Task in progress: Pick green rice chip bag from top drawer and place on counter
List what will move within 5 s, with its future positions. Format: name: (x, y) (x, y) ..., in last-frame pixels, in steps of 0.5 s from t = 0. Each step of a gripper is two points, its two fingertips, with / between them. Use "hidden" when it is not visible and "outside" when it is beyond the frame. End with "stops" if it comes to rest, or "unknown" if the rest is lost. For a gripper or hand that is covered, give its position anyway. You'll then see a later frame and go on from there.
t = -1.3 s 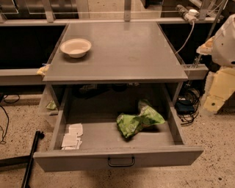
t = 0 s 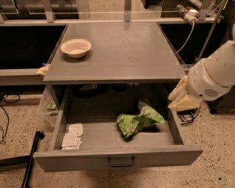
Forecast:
robot gripper: (169, 98)/(169, 107) (149, 105)/(150, 109) (143, 107)/(143, 110) (142, 108)/(142, 111) (140, 109)/(141, 113) (138, 104)/(140, 120) (136, 100)/(140, 126) (134, 98)/(140, 131) (134, 100)/(140, 134) (133, 106)/(138, 130) (133, 110)/(137, 126)

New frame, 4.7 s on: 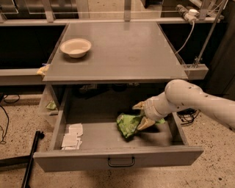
green rice chip bag: (139, 120) (138, 120) (141, 117) (145, 110) (152, 97) (156, 83) (153, 68) (148, 61) (142, 54) (135, 52) (133, 54)
robot gripper: (133, 108)/(138, 129) (133, 111)/(136, 125) (136, 110)/(138, 120) (140, 102)/(142, 113) (146, 87)/(148, 99) (150, 72)/(151, 85) (149, 56)/(150, 69) (144, 50)/(145, 63) (140, 44)/(140, 56) (134, 43)/(133, 54) (131, 45)/(131, 55)

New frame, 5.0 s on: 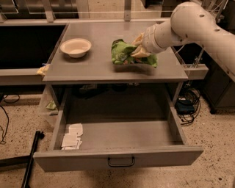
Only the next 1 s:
robot gripper: (131, 45)/(131, 55) (131, 43)/(130, 57) (130, 39)/(130, 60)

